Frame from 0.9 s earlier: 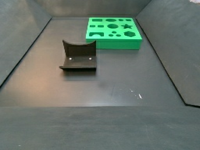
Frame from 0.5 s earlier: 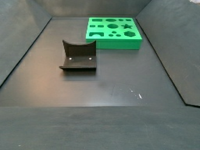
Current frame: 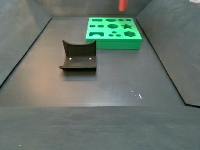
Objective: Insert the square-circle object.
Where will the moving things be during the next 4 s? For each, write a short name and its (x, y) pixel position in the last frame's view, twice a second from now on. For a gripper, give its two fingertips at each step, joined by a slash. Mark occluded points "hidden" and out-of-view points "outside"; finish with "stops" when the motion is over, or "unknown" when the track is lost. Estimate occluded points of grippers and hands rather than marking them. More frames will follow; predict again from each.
red square-circle peg: (123, 3) (127, 4) (129, 6) (129, 8) (128, 9) (127, 10) (126, 11) (125, 13) (124, 15)
robot gripper: outside outside (130, 3)/(128, 2) (129, 4)/(128, 3) (128, 6)/(128, 4) (126, 7)/(127, 6) (125, 9)/(126, 7) (124, 12)/(125, 10) (123, 15)/(124, 13)

